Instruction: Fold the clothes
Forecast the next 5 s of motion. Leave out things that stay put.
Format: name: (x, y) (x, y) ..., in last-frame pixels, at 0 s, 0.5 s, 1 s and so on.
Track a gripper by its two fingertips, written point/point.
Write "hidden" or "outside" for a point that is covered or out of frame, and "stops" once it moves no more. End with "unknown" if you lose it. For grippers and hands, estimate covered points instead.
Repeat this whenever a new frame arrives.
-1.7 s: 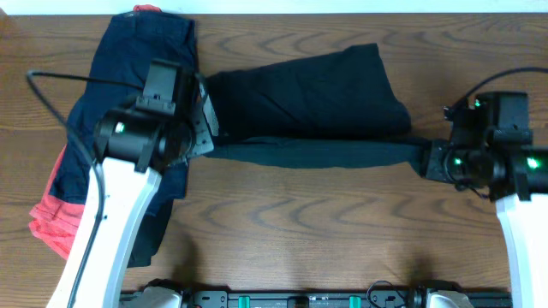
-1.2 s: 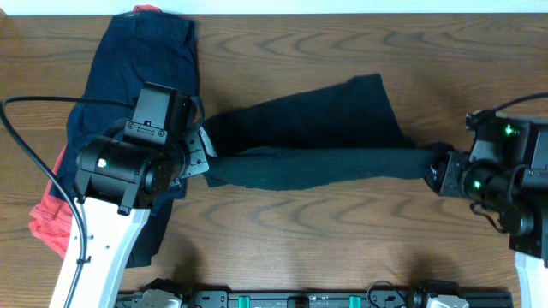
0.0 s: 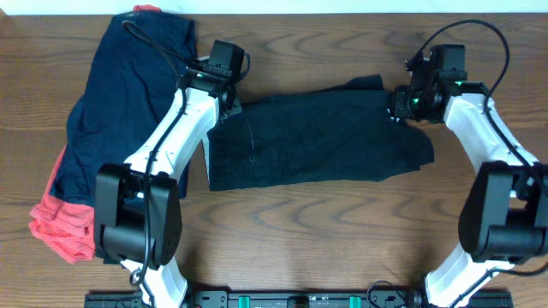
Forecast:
black shorts: (317, 137) (310, 135) (310, 133) (310, 133) (310, 133) (310, 133) (310, 132) (310, 132) (300, 134) (286, 128) (274, 122)
robot's left gripper: (211, 105)/(212, 105) (200, 112)/(201, 112) (171, 115)/(209, 105) (181, 129)/(222, 121) (187, 142)/(218, 138) (195, 156)/(221, 152) (203, 149)/(218, 147) (213, 146)/(214, 146) (204, 142)/(204, 142) (193, 127)/(194, 127) (186, 114)/(187, 114)
robot's right gripper: (394, 105)/(394, 105) (383, 97)/(383, 97) (362, 87)/(396, 89) (330, 95)/(364, 91) (347, 100)/(351, 99) (347, 101)/(356, 100) (348, 102)/(357, 101) (350, 102)/(358, 100) (347, 94)/(361, 92) (356, 100)/(356, 100) (349, 117)/(349, 117)

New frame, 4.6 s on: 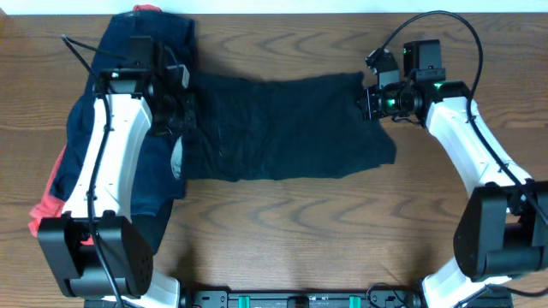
black shorts: (283, 127) (274, 122) (284, 117) (305, 111) (313, 112) (316, 113) (315, 114) (315, 114) (315, 112) (314, 111) (327, 105)
robot's left gripper: (190, 122)/(191, 121) (185, 113)/(186, 113) (213, 98)/(214, 98) (284, 83)/(285, 83) (325, 94)/(326, 94) (319, 96)/(359, 100) (271, 75)/(312, 76) (218, 77)/(260, 75) (213, 82)/(255, 81) stops
robot's right gripper: (355, 102)/(355, 102) (348, 121)/(348, 121) (344, 132)/(344, 132) (343, 132)/(343, 132) (343, 132)/(343, 132) (342, 131)/(342, 131) (352, 126)/(352, 126) (356, 112)/(372, 114) (340, 124)/(368, 122) (346, 121)/(359, 121) (352, 108)/(352, 108)

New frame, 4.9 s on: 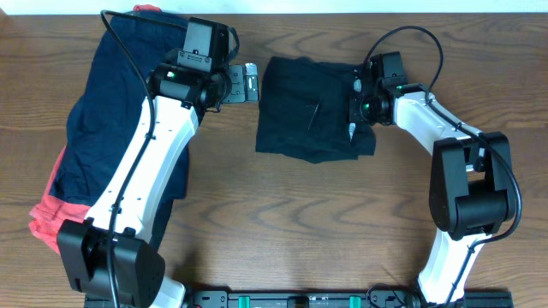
black shorts: (314, 110) (380, 86) (436, 70) (475, 60) (467, 58) (460, 57) (461, 58) stops
robot's right gripper: (351, 111)/(351, 111) (402, 92)/(402, 92) (501, 103)/(501, 103) (483, 78)/(483, 78) (464, 94)/(464, 94) (470, 88)/(470, 88) (454, 79)/(476, 96) (476, 52)/(519, 60) (453, 40)/(495, 40) outside (418, 33)/(453, 33)

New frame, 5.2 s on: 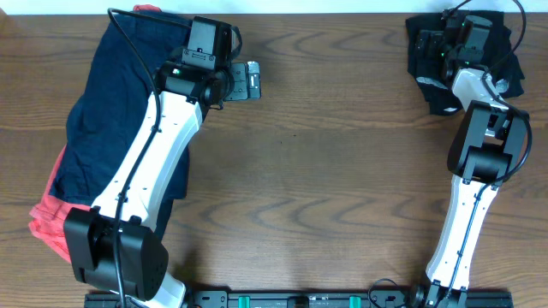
robot's right gripper: (419, 34)/(454, 35) (430, 26)/(465, 27) outside (359, 27)/(394, 19) (369, 29)/(408, 22) (364, 63)/(409, 47) (368, 147)/(412, 130) (366, 180)/(408, 163) (366, 186)/(407, 170) (369, 184)/(413, 167) (371, 184)/(415, 166)

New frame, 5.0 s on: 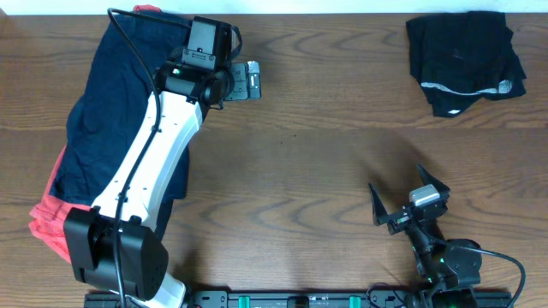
robot's left gripper: (212, 79)/(254, 78) (212, 79)/(254, 78) (208, 83)/(250, 82) (131, 75)/(178, 62) (114, 148)/(158, 133) (123, 177)/(166, 164) (118, 176)/(162, 164) (126, 180)/(168, 168) stops

